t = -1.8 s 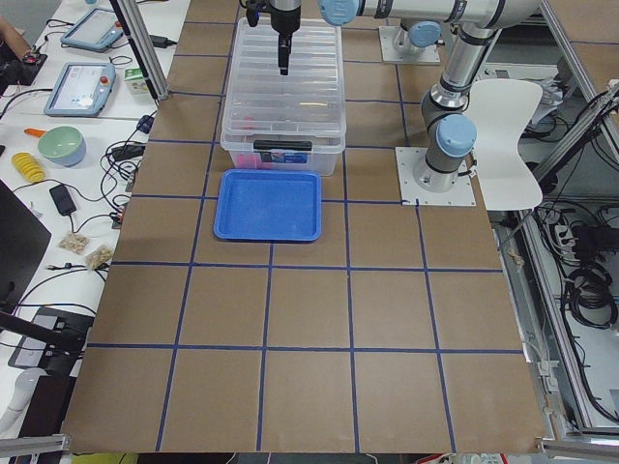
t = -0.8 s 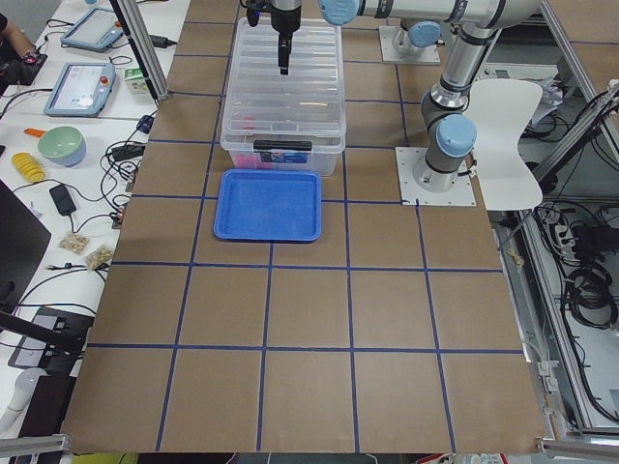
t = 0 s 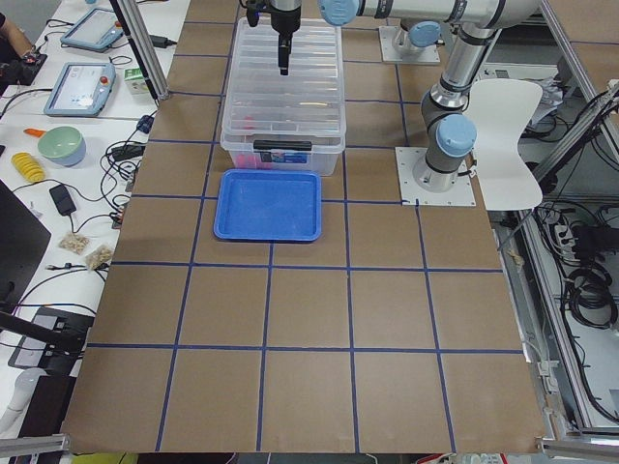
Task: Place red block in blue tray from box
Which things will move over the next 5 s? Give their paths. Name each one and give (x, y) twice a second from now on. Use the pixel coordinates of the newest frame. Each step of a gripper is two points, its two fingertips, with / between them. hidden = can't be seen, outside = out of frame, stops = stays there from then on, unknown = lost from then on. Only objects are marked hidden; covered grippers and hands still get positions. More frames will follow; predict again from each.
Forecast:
clear plastic box lid: (286, 76) (286, 76) (286, 76) (286, 76) (286, 76) (286, 74) (287, 67) (287, 61) (287, 55) (287, 50) (287, 46)
robot's right gripper: outside (292, 3)/outside (285, 15)/(287, 2) (286, 21)/(288, 8) (285, 23)/(287, 10) (282, 22)/(284, 8) (282, 16)/(283, 3) (282, 9)/outside (282, 4)/outside outside outside

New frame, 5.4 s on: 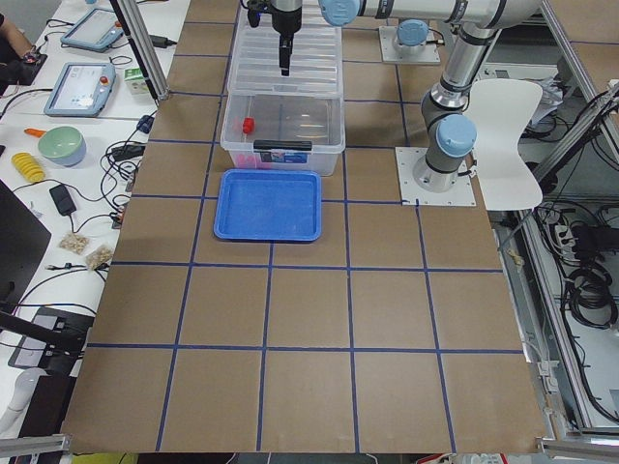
robot's left gripper: (286, 75)/(289, 54) (286, 98)/(290, 78) (291, 122)/(297, 103) (292, 136)/(298, 117) (294, 143)/(300, 123) (297, 145)/(303, 125) (299, 149)/(305, 130) (300, 154)/(306, 135) (301, 156)/(306, 139) (302, 153)/(304, 146) (297, 149)/(299, 142)

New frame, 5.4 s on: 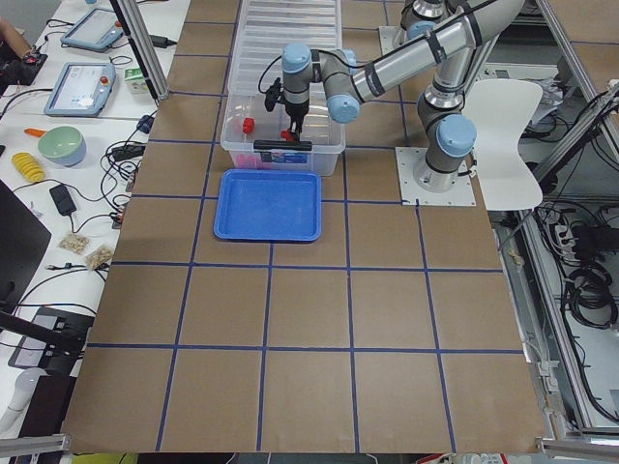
clear plastic box lid: (287, 44) (287, 44) (287, 44) (287, 44) (287, 44) (287, 44) (287, 44) (287, 45) (287, 47) (287, 55) (287, 65)
red block: (289, 135) (289, 111) (283, 140) (276, 177) (273, 202) (275, 204) stops
robot's left gripper: (298, 138)/(300, 131) (299, 114)/(301, 106) (293, 143)/(294, 134) (283, 192)/(284, 183) (281, 207)/(282, 199) (278, 209)/(279, 195) (263, 171)/(270, 147) (271, 106)/(277, 84) (280, 78)/(285, 59) (282, 79)/(287, 59) (286, 78)/(289, 58)
robot's right gripper: outside outside outside outside outside outside outside outside outside (300, 4)/outside (299, 13)/(301, 0)

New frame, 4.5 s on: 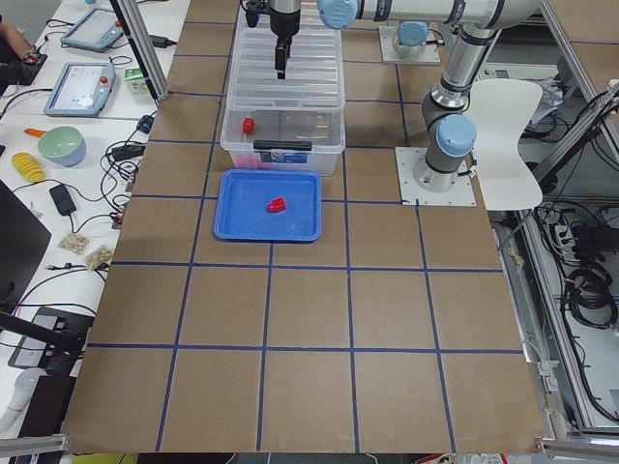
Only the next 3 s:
clear plastic box lid: (287, 55) (287, 65) (286, 72) stops
robot's right gripper: (300, 4)/outside (299, 13)/(301, 0) (299, 20)/(301, 7) (294, 19)/(297, 6) outside outside outside

